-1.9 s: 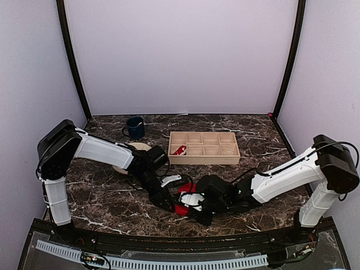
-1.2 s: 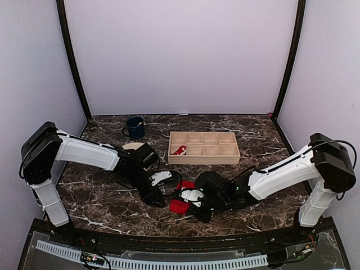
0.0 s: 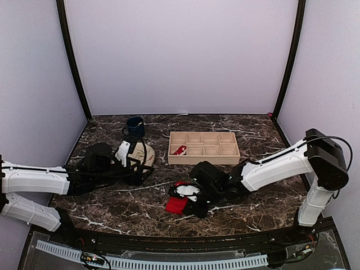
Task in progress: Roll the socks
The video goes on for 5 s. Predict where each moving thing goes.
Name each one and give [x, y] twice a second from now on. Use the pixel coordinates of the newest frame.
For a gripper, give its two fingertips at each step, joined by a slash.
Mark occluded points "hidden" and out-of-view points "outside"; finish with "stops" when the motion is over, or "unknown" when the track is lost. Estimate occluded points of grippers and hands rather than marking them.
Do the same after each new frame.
red sock: [178, 199] [177, 200] [177, 201] [177, 201] [178, 202] [179, 203] [179, 203] [180, 202] [180, 202] [179, 203] [177, 207]
robot's left gripper: [140, 162]/[153, 169] [148, 180]/[158, 190] [153, 183]/[164, 200] [159, 190]/[166, 213] [164, 200]/[165, 219] [168, 202]/[168, 218] [170, 208]/[170, 217] [171, 214]/[171, 216] [170, 214]/[170, 216] [173, 213]/[173, 215] [172, 216]/[172, 218]
robot's right gripper: [183, 212]/[184, 212] [183, 211]/[183, 211] [182, 210]/[182, 210] [182, 211]/[182, 211] [182, 213]/[182, 213] [182, 214]/[182, 213] [182, 214]/[183, 214] [182, 214]/[183, 214] [186, 212]/[188, 212] [190, 208]/[193, 206] [193, 211]/[197, 205]

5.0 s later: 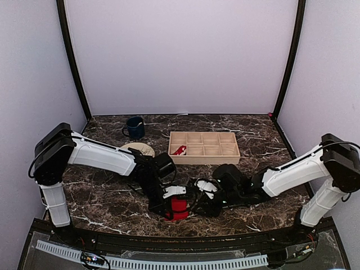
red sock: [177, 208] [176, 207] [175, 206] [174, 205] [173, 204] [172, 203] [173, 200] [172, 199] [171, 200] [169, 201] [168, 202]
robot's left gripper: [171, 216]/[171, 218] [171, 214]/[171, 216] [171, 214]/[171, 215] [170, 214]/[171, 215] [170, 214]/[170, 215] [168, 210]/[170, 214] [167, 207]/[169, 211] [163, 204]/[166, 208] [160, 193]/[164, 198] [152, 191]/[157, 196] [153, 190]/[158, 197]
robot's right gripper: [192, 212]/[197, 205] [188, 214]/[191, 204] [183, 219]/[187, 208] [180, 218]/[183, 208] [179, 214]/[180, 209] [179, 212]/[179, 210] [179, 210]/[179, 209] [179, 209]/[180, 208] [180, 209]/[180, 208] [175, 211]/[175, 211] [174, 211]/[174, 210]

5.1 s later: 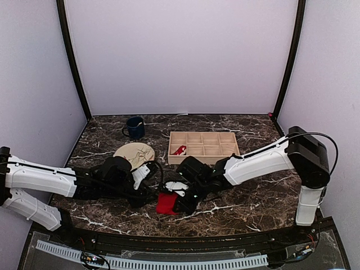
red sock: [168, 202] [167, 204] [168, 205] [169, 205] [170, 206] [171, 206] [173, 206] [175, 206] [178, 206] [176, 207] [174, 209]
robot's left gripper: [152, 191]/[157, 198] [157, 203]/[161, 212] [163, 206]/[166, 217] [163, 208]/[166, 219] [165, 212]/[165, 216] [167, 216]/[168, 217] [169, 213]/[169, 215] [171, 213]/[171, 214] [173, 214]/[173, 215] [171, 215]/[171, 215] [170, 217]/[170, 218]
robot's right gripper: [174, 211]/[174, 210] [173, 211]/[173, 211] [174, 212]/[174, 212] [175, 214]/[175, 213] [176, 215]/[176, 214] [179, 215]/[181, 213] [186, 212]/[189, 210] [194, 205]/[197, 202] [198, 206]/[202, 200] [196, 220]/[199, 211] [182, 221]/[184, 212]

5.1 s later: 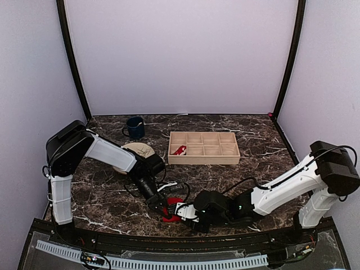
robot's left gripper: [170, 217]/[170, 218] [169, 218]/[169, 218] [169, 217]/[169, 218] [166, 209]/[167, 211] [163, 205]/[164, 208] [159, 196]/[161, 200] [154, 190]/[157, 196] [155, 191]/[157, 198] [160, 198]/[162, 206] [165, 200]/[167, 212] [165, 205]/[167, 216]
robot's right gripper: [181, 222]/[184, 212] [180, 222]/[181, 213] [179, 218]/[179, 216] [180, 215]/[180, 214] [180, 214]/[181, 213] [180, 216]/[180, 214] [174, 213]/[175, 212] [174, 213]/[175, 212] [176, 214]/[176, 214] stops

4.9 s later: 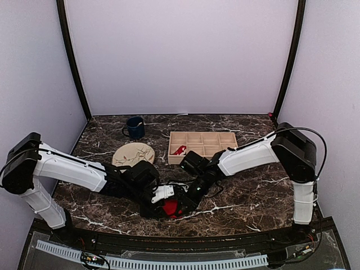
red sock: [171, 208] [172, 208] [176, 208] [180, 209] [183, 209] [181, 208] [180, 209] [178, 213] [176, 215] stops
robot's left gripper: [165, 205]/[166, 216] [166, 207]/[167, 214] [173, 210]/[173, 212] [180, 213]/[180, 214] [178, 212]/[178, 213] [176, 209]/[176, 210] [175, 212]/[175, 213] [173, 215]/[173, 216] stops
robot's right gripper: [177, 215]/[177, 215] [178, 215]/[178, 215] [184, 216]/[185, 215] [189, 212]/[192, 211] [191, 205]/[194, 204] [197, 196]/[200, 194] [195, 203]/[198, 197] [186, 217]/[189, 209] [181, 219]/[183, 211] [181, 222]/[183, 212] [182, 225]/[184, 215]

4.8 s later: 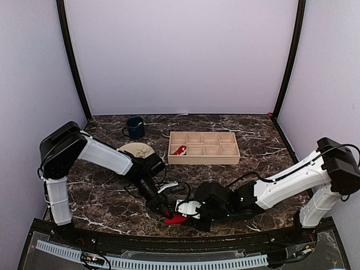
robot's left gripper: [171, 217]/[171, 218] [171, 218]/[171, 218] [171, 218]/[171, 218] [170, 218]/[170, 219] [170, 215]/[170, 217] [169, 210]/[170, 213] [163, 206]/[165, 209] [156, 195]/[160, 199] [148, 183]/[152, 187] [152, 191]/[156, 197] [164, 203]/[167, 213]
robot's right gripper: [181, 224]/[183, 215] [182, 225]/[183, 215] [181, 226]/[183, 216] [181, 221]/[181, 219] [181, 218]/[181, 217] [182, 216]/[182, 215] stops

